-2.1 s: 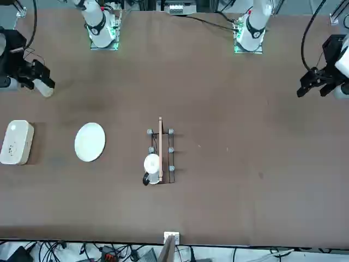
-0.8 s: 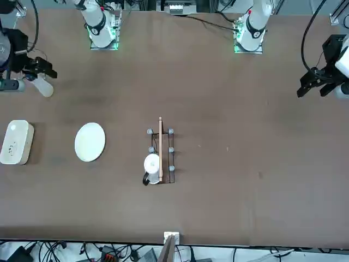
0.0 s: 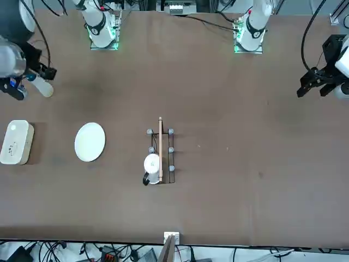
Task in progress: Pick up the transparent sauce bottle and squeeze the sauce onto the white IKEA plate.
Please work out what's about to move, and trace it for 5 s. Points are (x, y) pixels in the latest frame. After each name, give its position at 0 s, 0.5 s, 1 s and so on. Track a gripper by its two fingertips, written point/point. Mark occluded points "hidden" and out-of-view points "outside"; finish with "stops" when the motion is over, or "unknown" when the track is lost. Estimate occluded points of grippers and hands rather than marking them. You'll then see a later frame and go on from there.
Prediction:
left gripper: (53, 77)/(33, 73) (55, 84)/(36, 80) (51, 75)/(32, 78) (46, 70)/(31, 83) (43, 74)/(31, 89) (45, 74)/(33, 88) (44, 74)/(32, 87) (42, 72)/(30, 85) (42, 73)/(31, 82) (41, 77)/(32, 85) (40, 81)/(30, 91)

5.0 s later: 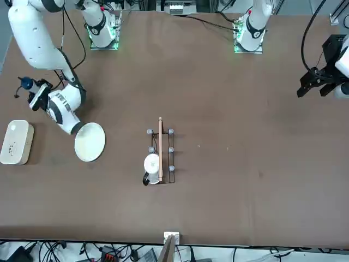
transparent sauce bottle with blue cap: (37, 89) (24, 106) (28, 117) (38, 120) hidden (100, 128) (109, 129) (112, 129) (111, 129) (109, 130) (104, 134)
left gripper: (40, 81)/(30, 91) (28, 97)/(19, 109) (32, 105)/(25, 120) (58, 111)/(52, 127) (82, 117)/(79, 132) (97, 121)/(100, 136) (102, 124)/(110, 138) (105, 124)/(113, 138) (103, 123)/(112, 137) (101, 124)/(111, 138) (97, 127)/(106, 141)

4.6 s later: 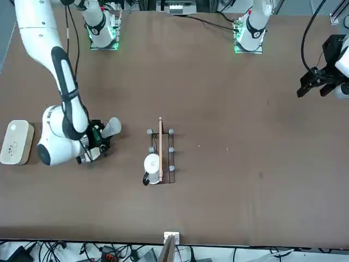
transparent sauce bottle with blue cap: (108, 131) (103, 135) (96, 136) (93, 132) (90, 128) (87, 123) (90, 120) (96, 118) (104, 124) (103, 132) (99, 136)
left gripper: (101, 124)/(110, 138) (96, 128)/(105, 141) (91, 130)/(101, 142) (87, 126)/(98, 138) (84, 121)/(95, 133) (81, 117)/(92, 129) (84, 113)/(96, 126) (90, 111)/(102, 125) (98, 116)/(110, 131) (98, 123)/(109, 139) (94, 128)/(105, 145)

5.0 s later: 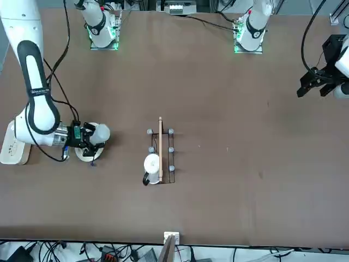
transparent sauce bottle with blue cap: (99, 136) (96, 135) (97, 133) (100, 133) (101, 135) (102, 135) (100, 131) (92, 126) (74, 116) (56, 106) (41, 95)
left gripper: (94, 128)/(105, 145) (91, 127)/(101, 142) (92, 125)/(101, 139) (94, 126)/(102, 139) (95, 129)/(103, 142) (98, 128)/(102, 142) (97, 123)/(99, 138) (91, 117)/(89, 133) (74, 106)/(69, 121) (57, 96)/(50, 110) (43, 85)/(34, 98)

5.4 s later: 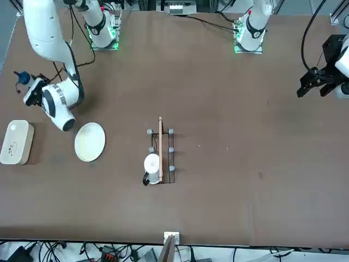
transparent sauce bottle with blue cap: (35, 85) (33, 70) (31, 67) (31, 68) (33, 70) (34, 71) stops
left gripper: (38, 76)/(28, 87) (35, 62)/(26, 73) (33, 59)/(23, 70) (33, 60)/(24, 71) (35, 62)/(26, 73) (36, 63)/(27, 74) (37, 62)/(27, 74) (38, 61)/(27, 75) (39, 61)/(28, 75) (40, 63)/(30, 77) (42, 66)/(31, 81)

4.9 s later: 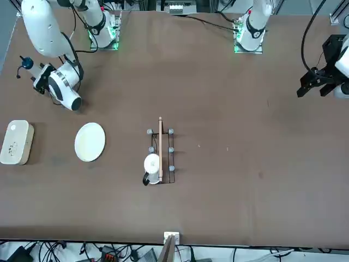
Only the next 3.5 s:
left gripper: (41, 64)/(32, 79) (43, 73)/(30, 86) (46, 88)/(33, 101) (49, 103)/(35, 115) (55, 116)/(39, 124) (60, 122)/(43, 128) (61, 125)/(45, 131) (62, 126)/(46, 133)

